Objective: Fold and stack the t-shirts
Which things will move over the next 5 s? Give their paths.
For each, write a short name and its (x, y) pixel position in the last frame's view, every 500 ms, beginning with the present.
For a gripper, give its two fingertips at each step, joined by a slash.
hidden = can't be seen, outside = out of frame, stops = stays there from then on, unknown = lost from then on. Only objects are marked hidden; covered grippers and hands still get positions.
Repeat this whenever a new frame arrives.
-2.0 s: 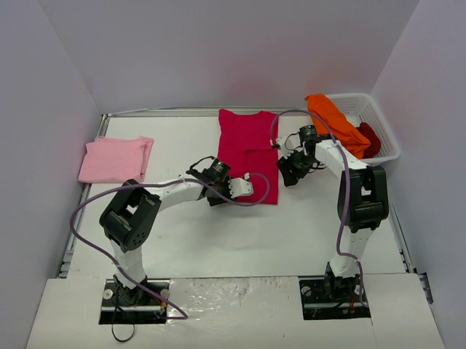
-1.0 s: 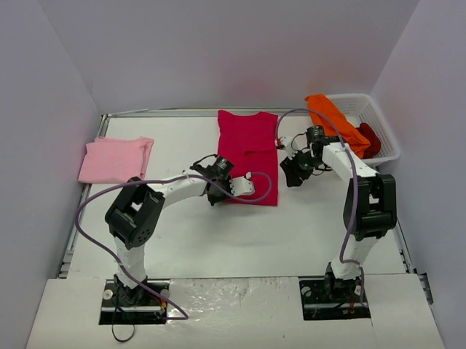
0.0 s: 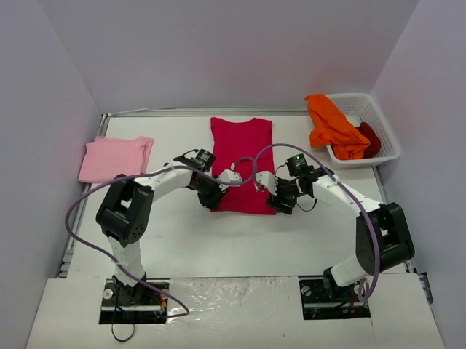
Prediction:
crimson t-shirt: (242, 166) (242, 166) (242, 167) (242, 167) (242, 175) (241, 186) (239, 198) (240, 200) (240, 195) (241, 191) (241, 190)
robot's left gripper: (216, 211)/(216, 211) (216, 212)/(216, 212) (215, 212)/(215, 212) (215, 211)/(215, 211) (213, 218)/(213, 218) (211, 231)/(211, 231) (209, 244)/(209, 244) (209, 241)/(209, 241) (210, 229)/(210, 229) (210, 210)/(210, 210) (209, 194)/(209, 194)
robot's right gripper: (275, 210)/(276, 198) (269, 211)/(269, 201) (266, 217)/(265, 207) (264, 209)/(264, 209) (266, 217)/(266, 217) (267, 231)/(267, 231) (269, 237)/(269, 237) (270, 232)/(270, 232) (270, 218)/(270, 217) (269, 196)/(269, 195) (265, 181)/(265, 180)

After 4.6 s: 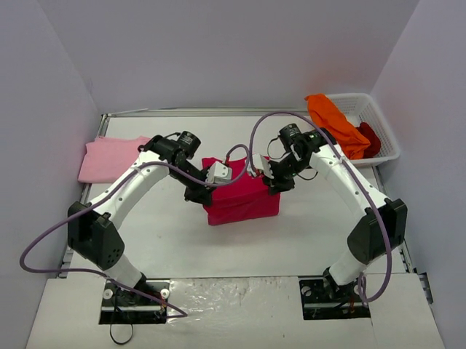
crimson t-shirt: (241, 190) (240, 189) (239, 186) (239, 180) (238, 177) stops
robot's left gripper: (210, 208)/(210, 208) (208, 192)/(208, 192) (208, 180)/(208, 180) (207, 171)/(207, 171) (207, 168)/(207, 168) (203, 159)/(207, 169) (191, 143)/(202, 157) (176, 161)/(194, 170) (155, 164)/(174, 164) (153, 164)/(172, 163) (151, 162)/(171, 161)
robot's right gripper: (268, 193)/(268, 193) (264, 178)/(264, 178) (262, 166)/(262, 165) (258, 156)/(258, 155) (253, 150)/(253, 150) (251, 155)/(252, 143) (258, 145)/(261, 130) (251, 178)/(257, 158) (230, 190)/(234, 171) (220, 208)/(222, 188) (219, 214)/(221, 195)

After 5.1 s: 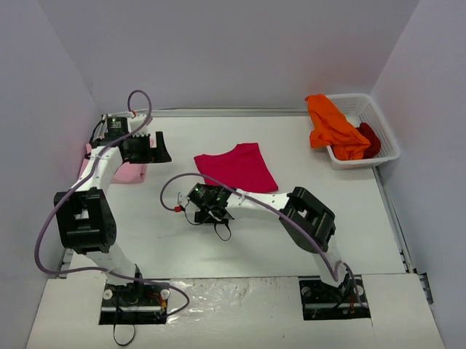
robot's left gripper: (151, 162)/(170, 161) (151, 163)/(171, 162) (151, 163)/(170, 162) (162, 166)/(179, 160) (180, 182)/(191, 169) (192, 184)/(203, 170) (194, 183)/(205, 170) (197, 182)/(208, 169) (200, 181)/(211, 168) (206, 180)/(214, 171) (210, 179)/(213, 176)
robot's right gripper: (218, 213)/(220, 195) (217, 204)/(218, 197) (222, 197)/(222, 196) (211, 182)/(211, 181) (210, 185)/(210, 184) (207, 183)/(208, 183) (208, 184)/(208, 184) (210, 184)/(210, 183) (211, 183)/(211, 182) stops

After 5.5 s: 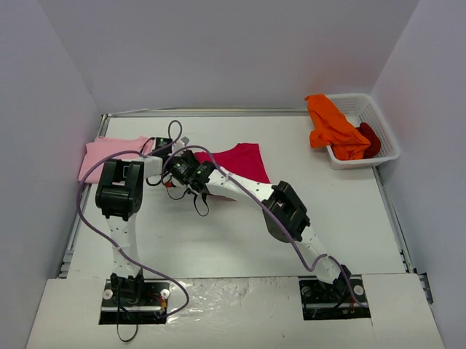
crimson t-shirt: (232, 172) (232, 172) (229, 173) (221, 175) (206, 172) (185, 165) (169, 158) (160, 155) (148, 147) (138, 144) (129, 143)
robot's left gripper: (212, 177)/(212, 176) (211, 178)/(211, 177) (208, 181)/(208, 180) (194, 180)/(194, 180) (181, 168)/(182, 168) (163, 162)/(163, 162) (151, 147)/(151, 147) (143, 144)/(143, 144) (135, 134)/(135, 134) (126, 131)/(127, 131) (114, 126)/(114, 126)
robot's right gripper: (215, 184)/(215, 183) (213, 189)/(215, 174) (205, 191)/(210, 165) (244, 161)/(255, 136) (268, 172)/(281, 154) (268, 188)/(280, 172) (268, 197)/(279, 182) (269, 199)/(279, 184) (269, 199)/(280, 184) stops

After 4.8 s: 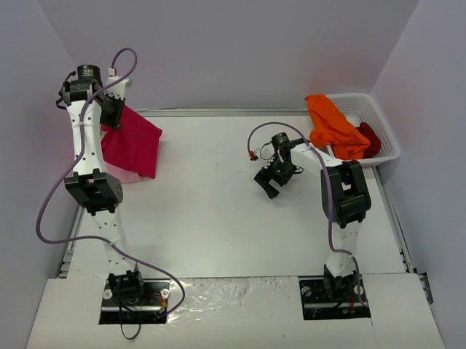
crimson t-shirt: (131, 143) (126, 142) (120, 142) (118, 149) (116, 153) (113, 155) (110, 157) stops
robot's left gripper: (118, 129)/(118, 129) (109, 126)/(110, 127) (105, 128)/(106, 128) (102, 137)/(103, 137) (99, 141)/(100, 141) (94, 139)/(95, 140) (92, 137)/(94, 138) (82, 128)/(96, 138) (112, 147)/(127, 152) (139, 158)/(160, 167) (130, 170)/(154, 177)
robot's right gripper: (271, 198)/(282, 182) (272, 196)/(283, 181) (272, 196)/(283, 181) (272, 196)/(283, 181) (272, 197)/(283, 181) (272, 197)/(284, 181) (273, 197)/(284, 181) (274, 196)/(285, 181) (274, 195)/(285, 180) (277, 188)/(290, 172) (315, 153)/(341, 141)

